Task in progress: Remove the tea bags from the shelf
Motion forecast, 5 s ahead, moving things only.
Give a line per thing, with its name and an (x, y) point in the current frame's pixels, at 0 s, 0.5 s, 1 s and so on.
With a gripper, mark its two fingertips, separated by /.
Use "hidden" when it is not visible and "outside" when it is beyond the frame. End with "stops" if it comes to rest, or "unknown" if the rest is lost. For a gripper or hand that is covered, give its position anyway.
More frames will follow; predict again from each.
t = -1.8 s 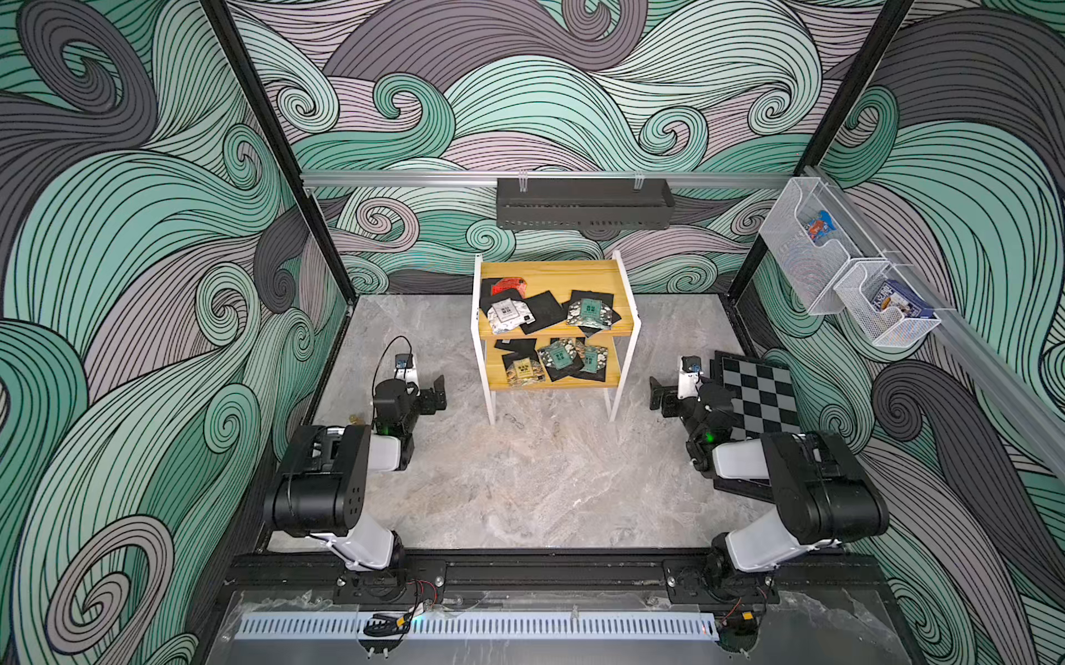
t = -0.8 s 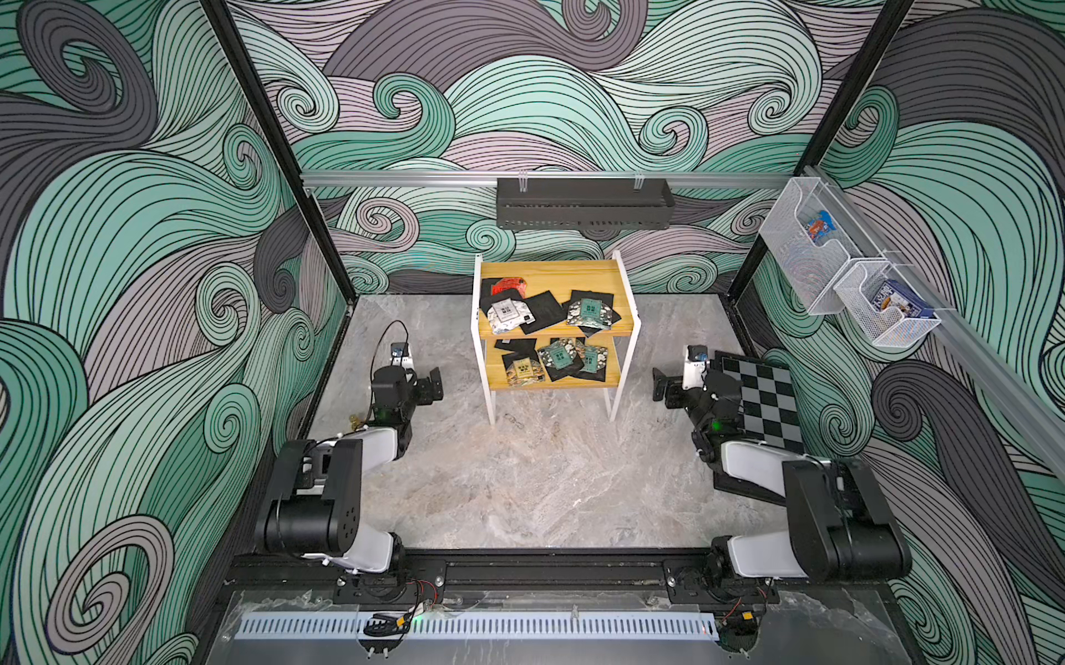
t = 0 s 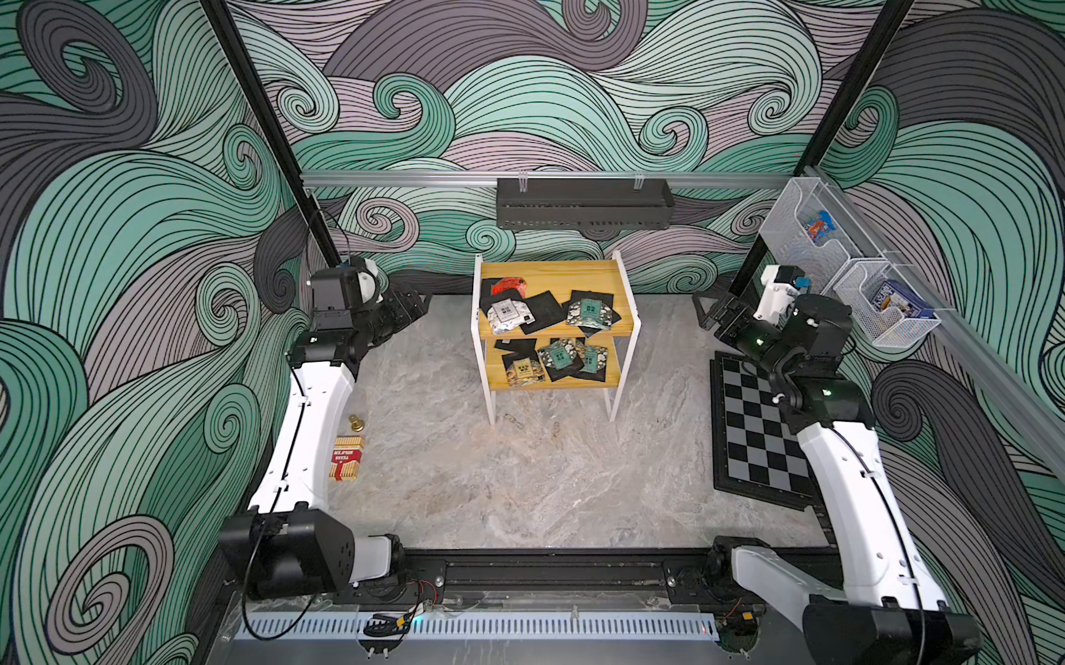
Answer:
left gripper: (426, 311)/(428, 294) (450, 320)/(453, 307) (469, 326)/(472, 317) (473, 328)/(475, 320) (474, 329)/(477, 322) stops
right gripper: (699, 323)/(694, 296) (632, 328)/(631, 307) (576, 332)/(578, 316) (555, 332)/(561, 316) (555, 331)/(561, 317) (559, 332)/(566, 319) (560, 332)/(567, 318) (571, 339)/(577, 325) (575, 337)/(580, 326) stops

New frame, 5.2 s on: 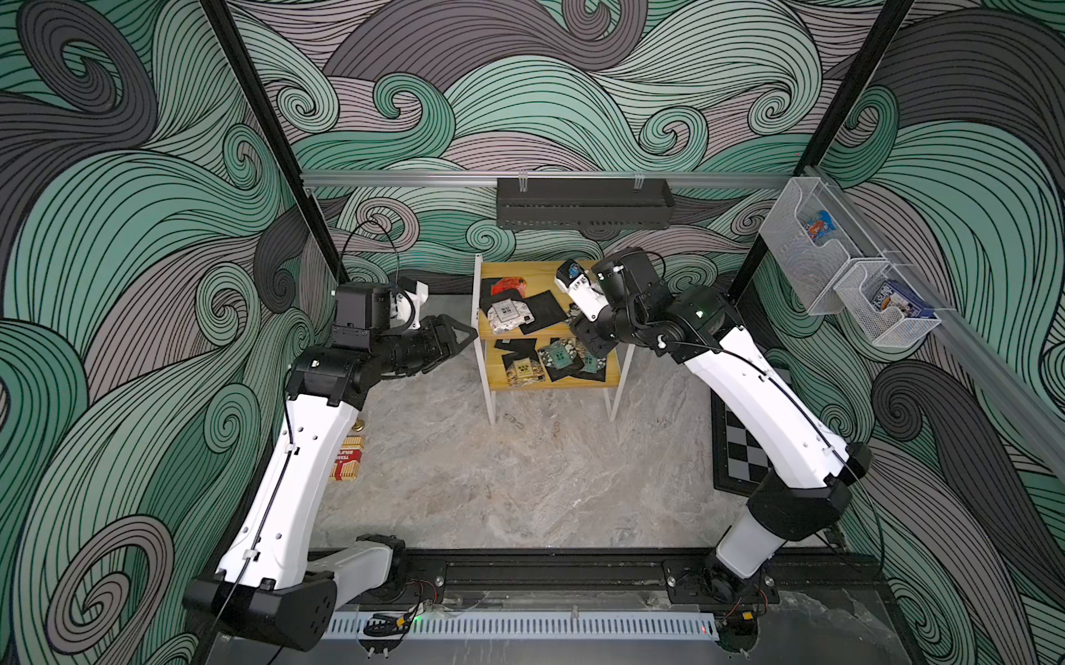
green-label tea bag: (589, 309) (589, 307) (588, 304) (587, 297) (587, 288) hidden hidden (644, 369) (644, 374) (644, 381) (644, 384)
right gripper: (572, 329)/(577, 323) (574, 332)/(579, 325) (576, 331)/(581, 324) (581, 323)/(586, 317) (598, 316)/(602, 311) (650, 332)/(652, 326) (662, 349)/(664, 343) (649, 365)/(651, 359) (642, 373)/(643, 368) (643, 370)/(645, 358) (648, 358)/(652, 341)

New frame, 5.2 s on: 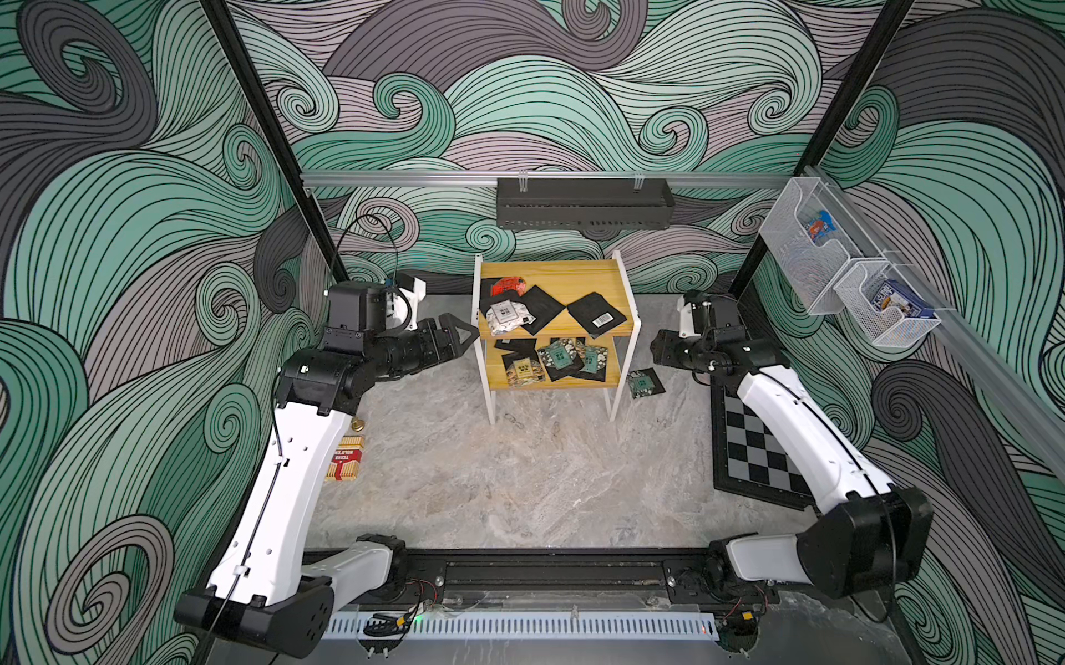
red-label tea bag: (596, 313) (596, 313) (596, 313) (596, 313) (595, 313) (591, 313) (587, 313) (595, 314) (633, 316) (671, 323) (679, 348)
left gripper: (478, 336)/(479, 329) (489, 329)/(491, 323) (491, 331)/(492, 324) (490, 334)/(491, 328) (488, 338)/(490, 331) (487, 342)/(488, 335) (486, 346)/(488, 337) (486, 346)/(488, 337) (487, 345)/(488, 337) (487, 346)/(489, 338) (484, 357)/(485, 349)
right gripper: (651, 352)/(656, 334) (641, 351)/(641, 341) (604, 351)/(607, 341) (583, 345)/(589, 334) (575, 341)/(582, 330) (578, 339)/(585, 330) (583, 337)/(588, 331) (597, 337)/(601, 332) (637, 334)/(639, 329) (674, 335)/(676, 330) (682, 354)/(682, 349)

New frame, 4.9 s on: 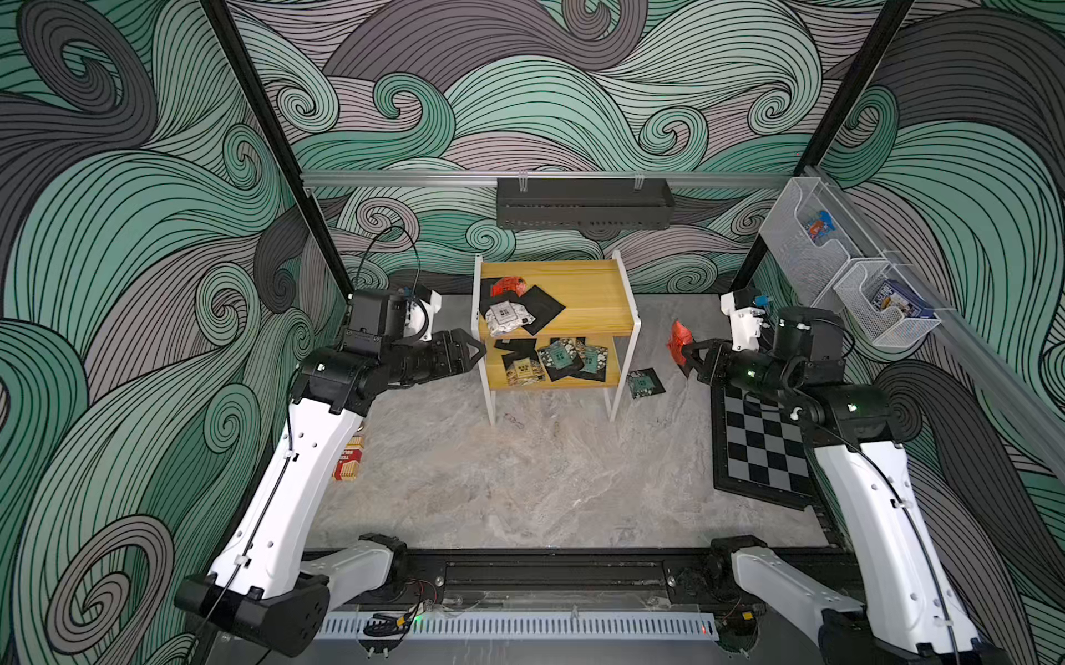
red-label tea bag: (679, 346) (679, 359) (669, 385) (654, 399) (648, 409) (646, 416) stops
left gripper: (484, 354)/(486, 346) (481, 369)/(483, 361) (481, 380)/(483, 372) (481, 385)/(483, 377) (481, 384)/(483, 377) (483, 384)/(484, 377) (481, 384)/(483, 377) (480, 367)/(481, 360) (478, 351)/(480, 343) (480, 340)/(482, 333) (484, 334)/(486, 328)
right gripper: (682, 352)/(682, 347) (682, 362)/(682, 357) (673, 387)/(673, 382) (661, 400)/(661, 395) (655, 410)/(655, 405) (654, 416)/(654, 409) (676, 424)/(664, 404) (650, 405)/(640, 387) (624, 387)/(615, 369) (592, 376)/(586, 359) (554, 371)/(553, 352)

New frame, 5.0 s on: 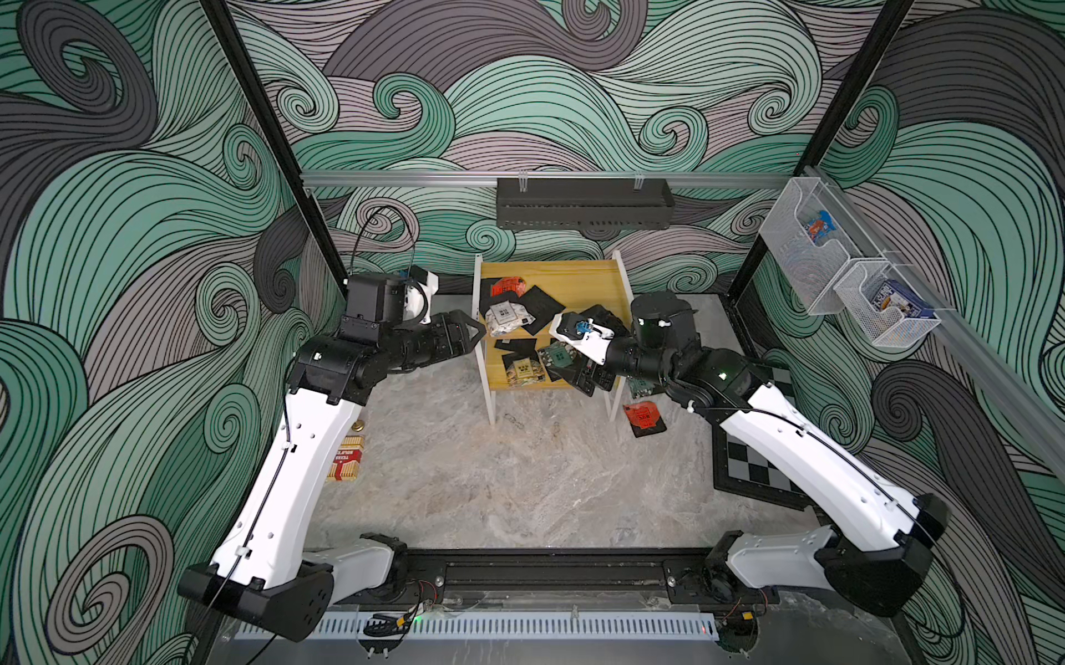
orange-label tea bag: (538, 309) (538, 309) (540, 309) (550, 307) (562, 314) (572, 316) (589, 317) (621, 339) (641, 387) (647, 436) (651, 457)
left gripper: (484, 334)/(486, 328) (484, 335)/(486, 328) (484, 338)/(486, 332) (484, 341)/(486, 334) (484, 344)/(486, 336) (484, 344)/(486, 336) (484, 344)/(486, 336) (486, 351)/(487, 343) (488, 366)/(490, 357) (488, 373)/(490, 365) (488, 377)/(489, 369)
right gripper: (554, 371)/(553, 352) (532, 355)/(536, 338) (534, 345)/(540, 332) (550, 336)/(553, 329) (569, 336)/(572, 331) (586, 331)/(588, 326) (605, 327)/(607, 322) (638, 346)/(640, 341) (656, 392)/(657, 386) (663, 435)/(663, 428) (667, 455)/(667, 448)

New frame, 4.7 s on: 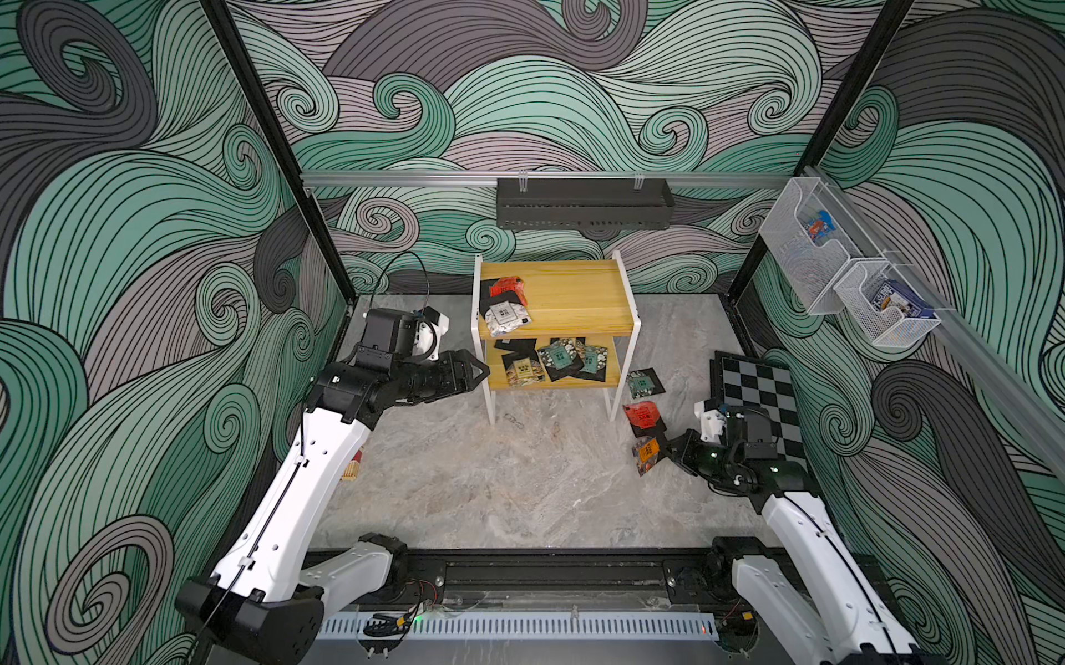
left gripper: (488, 376)/(489, 367) (488, 378)/(489, 369) (488, 379)/(489, 371) (488, 378)/(489, 370) (487, 373)/(489, 366) (485, 361)/(487, 354) (483, 348)/(485, 342) (485, 335)/(487, 329) (483, 330)/(484, 324) stops
right gripper: (664, 449)/(664, 442) (669, 459)/(669, 452) (673, 467)/(672, 457) (675, 462)/(671, 446) (675, 436)/(668, 419) (659, 414)/(649, 394) (625, 401)/(615, 386) (585, 387)/(576, 374) (531, 365)/(522, 352) (498, 354)/(496, 338) (494, 350)/(497, 334)

